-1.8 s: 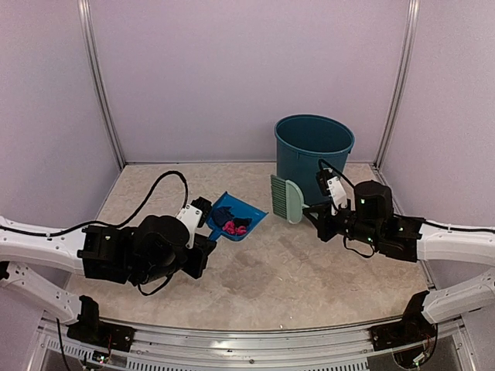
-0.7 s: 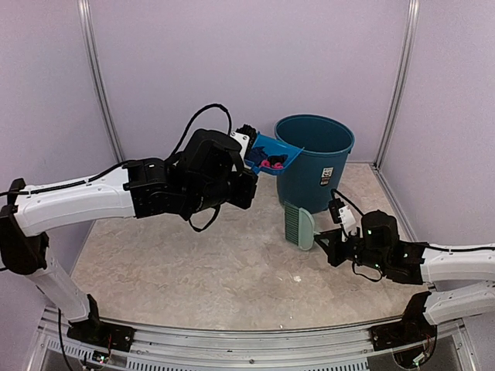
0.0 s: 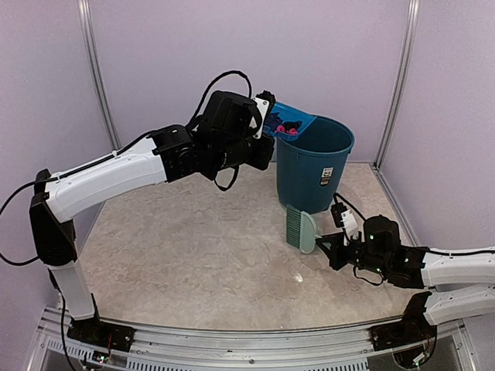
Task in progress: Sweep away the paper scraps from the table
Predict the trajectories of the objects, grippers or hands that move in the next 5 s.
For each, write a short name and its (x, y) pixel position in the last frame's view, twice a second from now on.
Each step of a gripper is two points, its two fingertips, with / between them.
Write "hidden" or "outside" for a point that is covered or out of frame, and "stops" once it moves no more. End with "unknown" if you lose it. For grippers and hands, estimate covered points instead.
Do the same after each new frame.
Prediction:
blue dustpan: (287, 123) (296, 122) (303, 118) (303, 113) (301, 115) (299, 117) (299, 114) (288, 99) (257, 93) (226, 145) (204, 193)
green hand brush: (303, 231) (300, 236) (297, 240) (298, 242) (298, 243) (298, 243) (298, 243) (295, 243) (289, 237) (283, 230) (275, 227)
pink paper scraps: (286, 130) (295, 129) (302, 132) (304, 129) (300, 130) (299, 134) hidden hidden hidden hidden hidden
dark blue paper scrap: (273, 121) (285, 121) hidden hidden (297, 116) hidden hidden hidden hidden hidden hidden
black paper scrap: (292, 125) (301, 126) (307, 129) (311, 128) hidden hidden hidden hidden hidden hidden hidden
robot's left gripper: (265, 142)/(271, 144) (274, 137)/(280, 140) (283, 140)/(288, 143) (283, 127)/(286, 131) (282, 127)/(285, 132) (282, 130)/(283, 134) (280, 126)/(281, 130) (271, 108)/(273, 113) (239, 96)/(244, 100) (207, 167)/(212, 169) (186, 225)/(191, 226)
robot's right gripper: (317, 241)/(318, 240) (314, 245)/(315, 244) (312, 251)/(313, 250) (313, 253)/(314, 252) (314, 252)/(315, 251) (314, 252)/(315, 251) (314, 253)/(315, 252) (312, 254)/(313, 253) (307, 247)/(308, 246) (298, 240)/(299, 239) (288, 236)/(289, 235)

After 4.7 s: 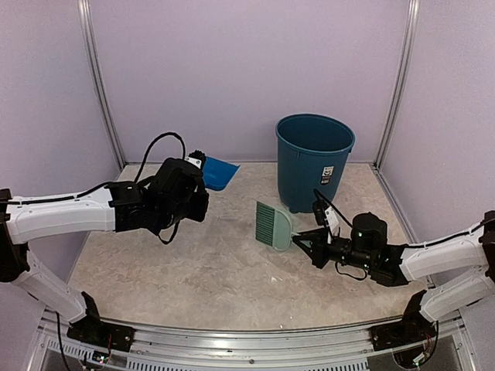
blue dustpan: (214, 174) (195, 210) (179, 232) (173, 241) stops
green hand brush: (279, 228) (271, 226) (264, 224) (262, 222) (265, 209) (263, 217) (253, 234) (250, 238) stops
robot's left gripper: (196, 194)/(202, 195) (177, 238)/(182, 239) (166, 251)/(171, 251) (156, 254)/(172, 253) (145, 234)/(174, 231) (129, 220)/(160, 215) (126, 221)/(157, 216) (124, 218)/(156, 214) (106, 195)/(137, 186) (96, 199)/(124, 189) (102, 206)/(128, 199)
robot's right gripper: (294, 238)/(295, 237) (284, 235)/(285, 234) (276, 233)/(277, 232) (274, 230)/(275, 229) (279, 223)/(280, 222) (275, 220)/(277, 219) (256, 240)/(264, 231) (260, 227)/(274, 212) (315, 194)/(341, 183) (363, 200)/(392, 201) (379, 198)/(409, 202)

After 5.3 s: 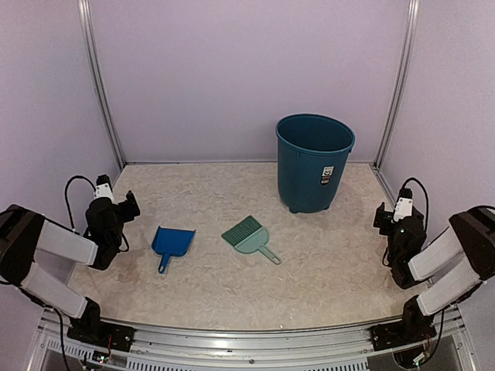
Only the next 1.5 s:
robot's right gripper: (383, 203)/(411, 207) (375, 199)/(402, 200) stops

